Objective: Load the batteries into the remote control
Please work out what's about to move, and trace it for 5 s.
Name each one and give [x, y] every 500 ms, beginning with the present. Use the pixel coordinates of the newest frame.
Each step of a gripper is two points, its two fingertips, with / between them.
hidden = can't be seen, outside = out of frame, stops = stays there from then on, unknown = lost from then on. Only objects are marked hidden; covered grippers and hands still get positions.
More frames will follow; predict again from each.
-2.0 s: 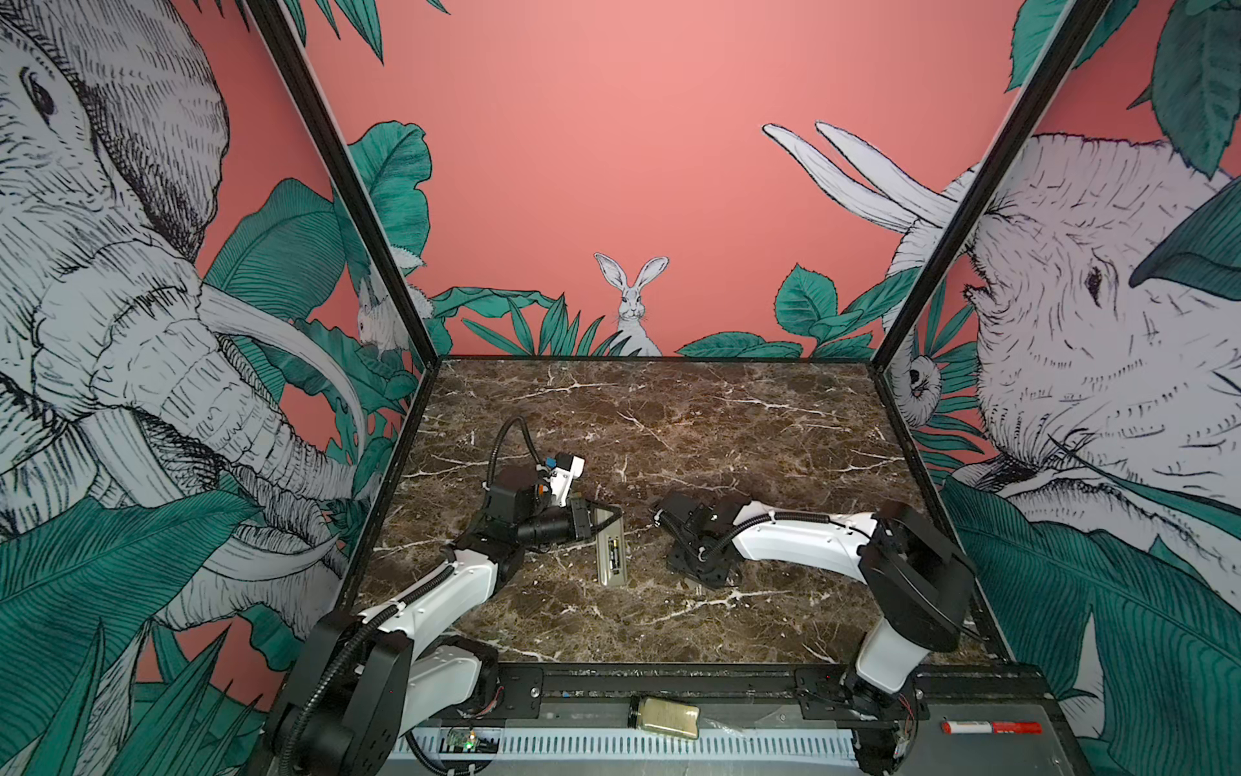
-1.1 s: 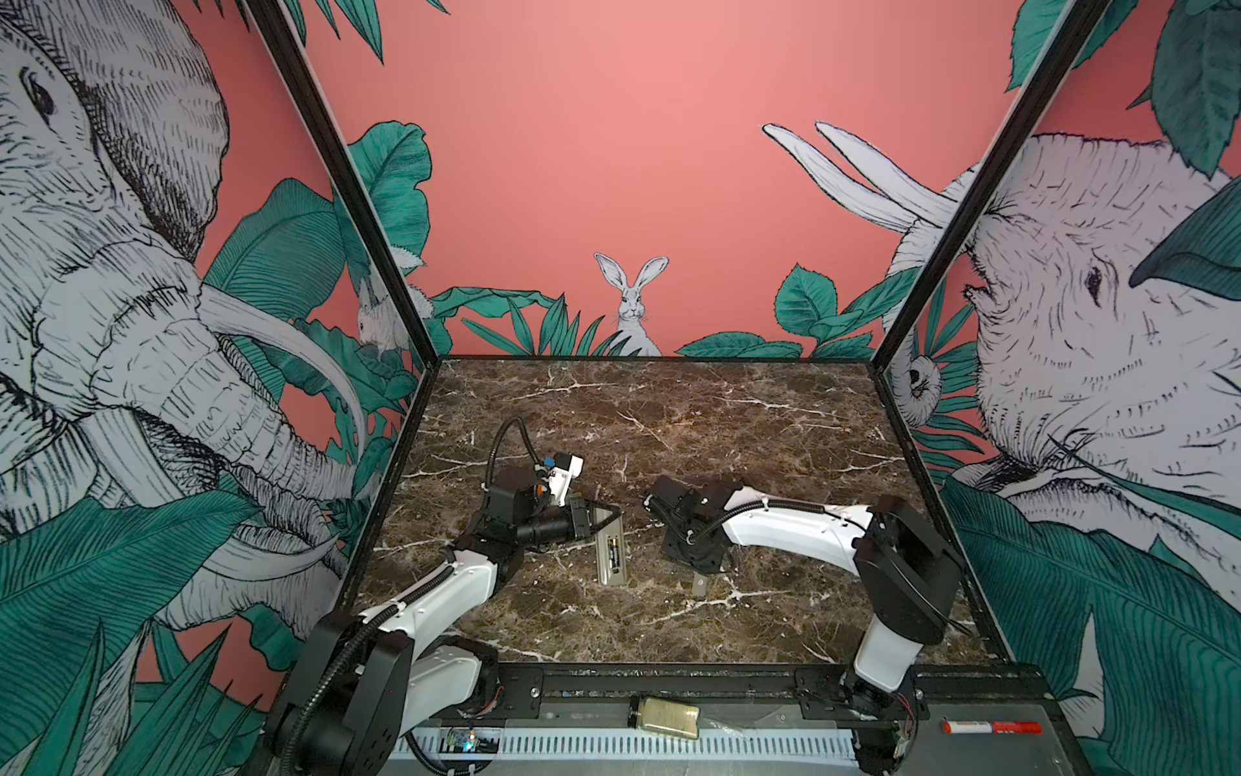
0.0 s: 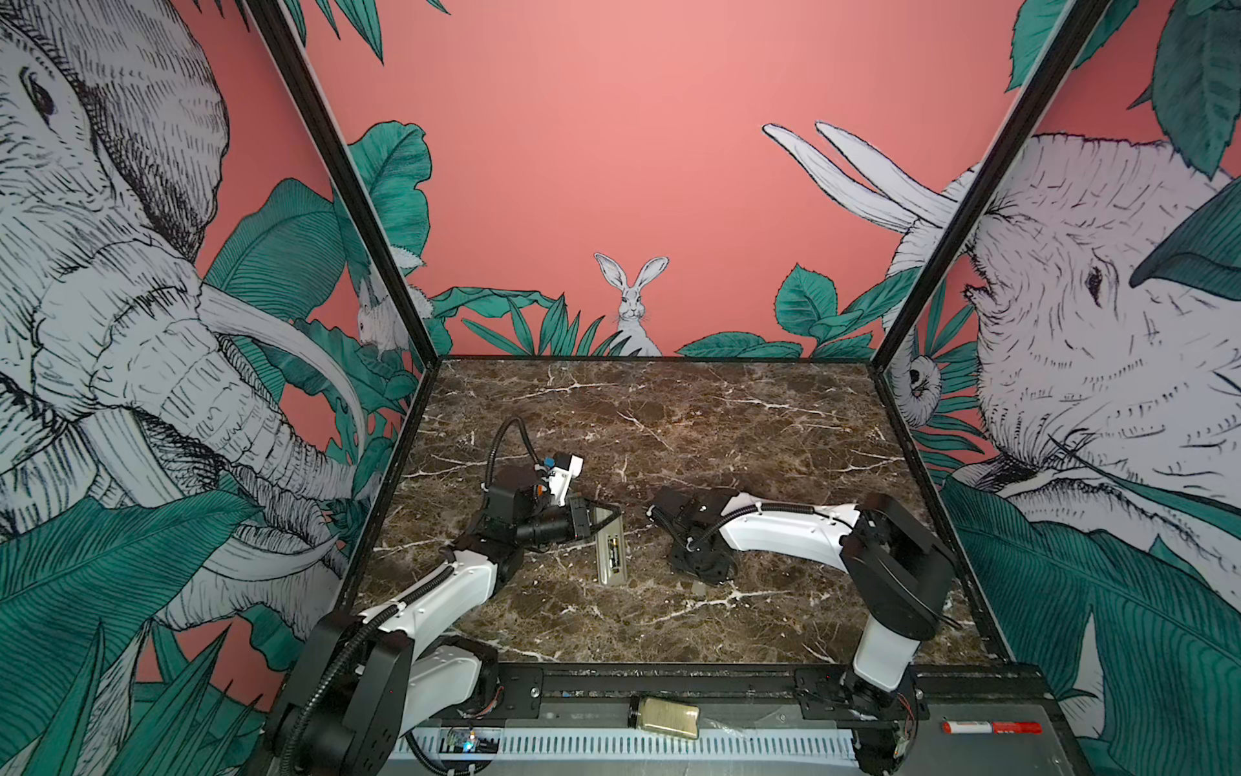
grey battery cover: hidden [700, 580] hidden hidden hidden hidden hidden hidden [659, 559] stops
right gripper: [692, 574]/[714, 580] [688, 568]/[708, 574] [692, 574]/[714, 580] [692, 576]/[714, 582] [696, 578]/[717, 584] [696, 580]/[717, 586] [682, 573]/[702, 580] [661, 566]/[679, 573] [654, 562]/[671, 568] [655, 556]/[671, 559] [650, 541]/[667, 543]

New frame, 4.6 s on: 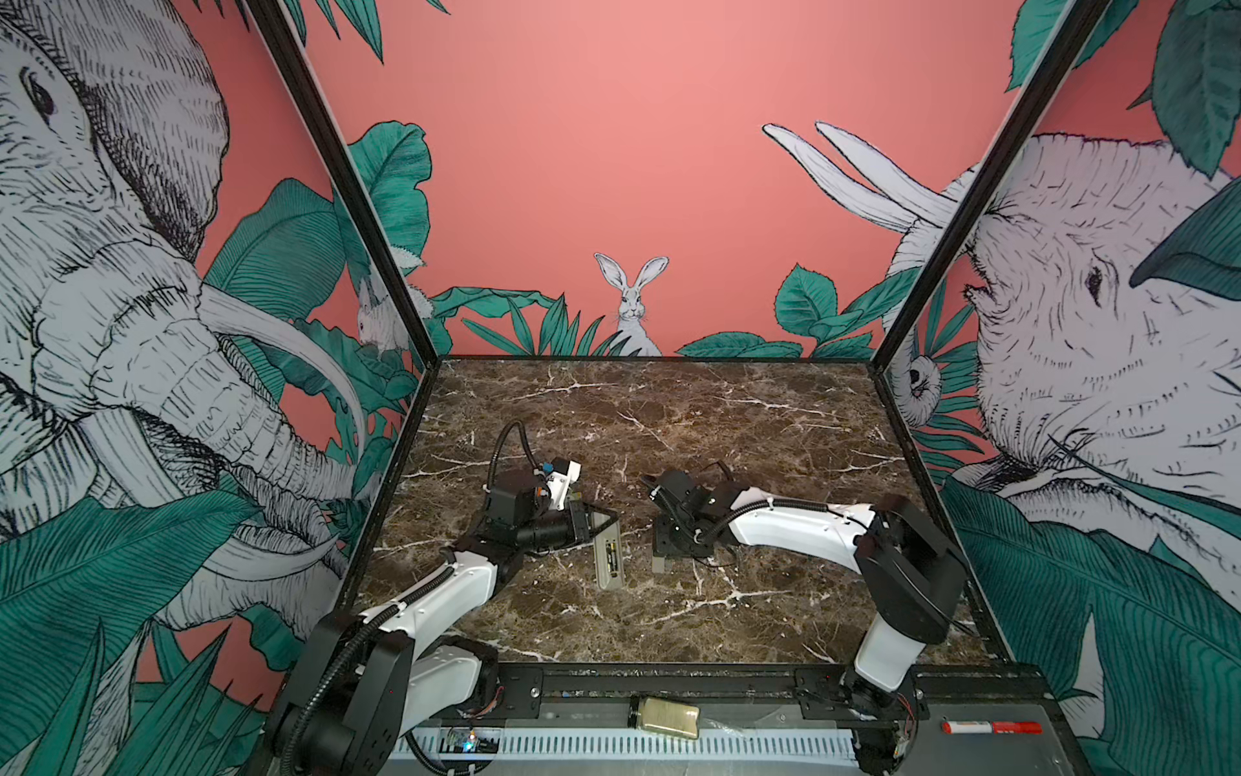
grey remote control: [607, 553] [605, 557] [602, 560] [600, 562] [599, 563] [599, 563] [600, 562] [602, 557] [606, 547] [612, 528] [616, 516]
left gripper: [617, 518]/[609, 528] [614, 521]/[606, 532] [613, 524]/[604, 534] [611, 527]/[602, 537] [611, 528]/[601, 537] [611, 528]/[601, 537] [611, 527]/[601, 536] [612, 522]/[603, 531] [614, 511]/[605, 522] [618, 493]/[608, 504] [620, 480]/[612, 493]
right gripper: [655, 555]/[671, 557] [649, 542]/[667, 544] [649, 546]/[667, 548] [648, 550]/[667, 552] [648, 551]/[667, 553] [647, 551]/[667, 553] [647, 550]/[666, 552] [653, 546]/[671, 548] [658, 535]/[674, 537] [647, 516]/[659, 520] [638, 511]/[649, 514]

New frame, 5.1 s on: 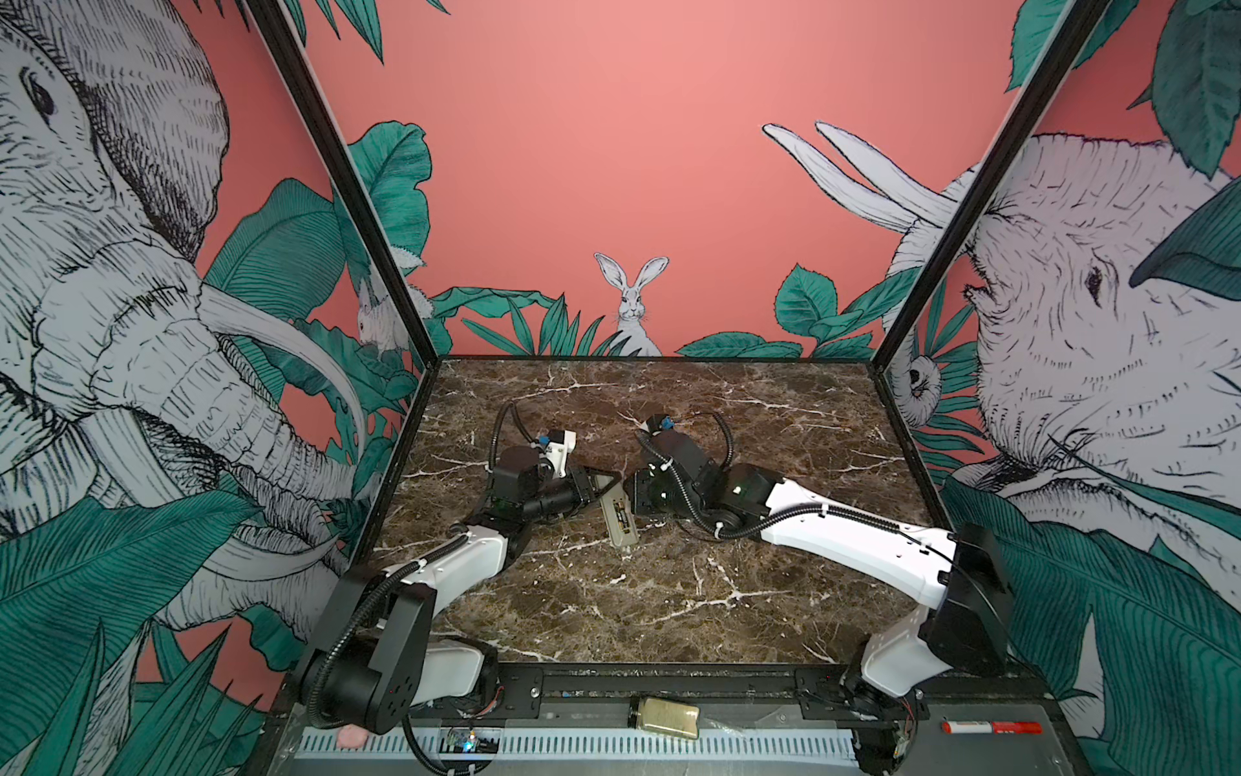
grey remote control: [617, 514] [613, 524] [608, 536] [606, 540] [603, 544] [603, 547] [603, 547] [602, 547] [598, 548] stops
grey battery cover: hidden hidden [683, 553] hidden hidden hidden hidden [652, 547] [652, 547] [648, 549] [641, 554]
left gripper: [620, 477]/[613, 491] [617, 489]/[609, 501] [612, 501]/[605, 513] [610, 505]/[602, 517] [607, 509]/[600, 521] [605, 512]/[599, 523] [605, 511]/[599, 522] [602, 510]/[596, 522] [599, 511]/[592, 523] stops
right gripper: [636, 510]/[648, 514] [655, 526]/[669, 530] [673, 554]/[691, 556] [674, 558]/[692, 561] [675, 562]/[694, 566] [662, 559]/[682, 563] [648, 554]/[668, 558] [641, 531]/[659, 532] [640, 529]/[658, 530] [634, 534]/[654, 535] [621, 541]/[640, 540]

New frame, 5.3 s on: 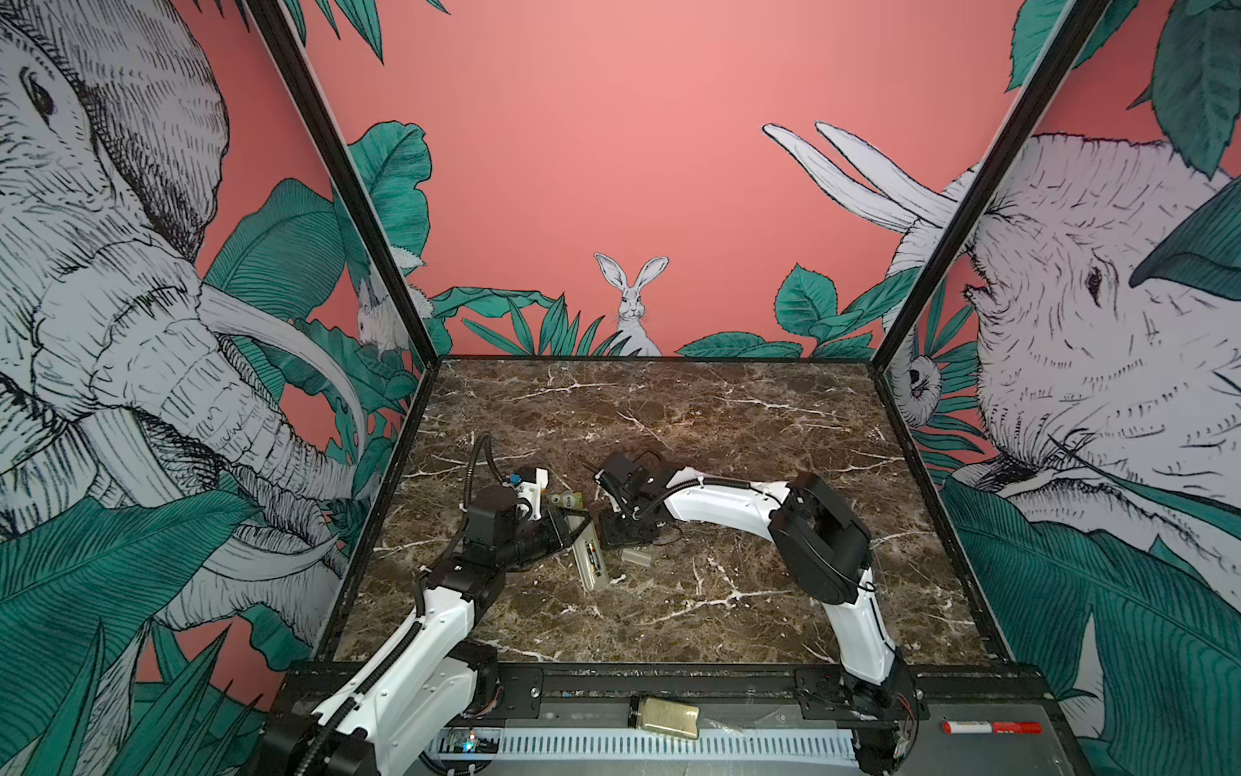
right gripper: [613, 545]/[632, 543] [614, 558]/[634, 556] [616, 572]/[635, 568] [629, 587]/[648, 583] [648, 591]/[663, 588] [659, 590]/[670, 588] [661, 593]/[671, 591] [663, 591]/[673, 589] stops

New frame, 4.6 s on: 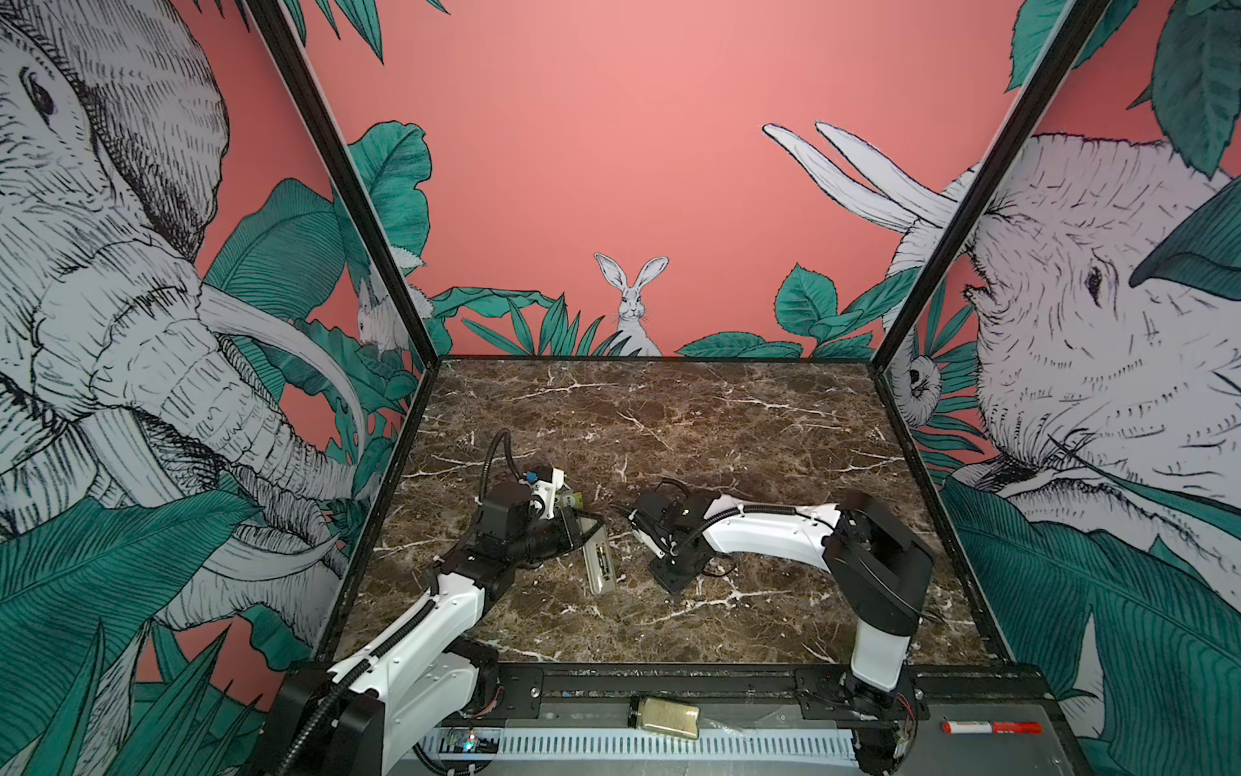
grey remote control: [599, 557] [601, 546] [603, 533] stops
left gripper: [603, 520]/[597, 532] [601, 508]/[596, 521] [603, 496]/[597, 510] [606, 491]/[599, 505] stops
right gripper: [669, 590]/[679, 588] [664, 581]/[674, 579] [648, 558]/[658, 556] [642, 546]/[652, 544] [631, 542]/[641, 540] [620, 540]/[630, 538] stops

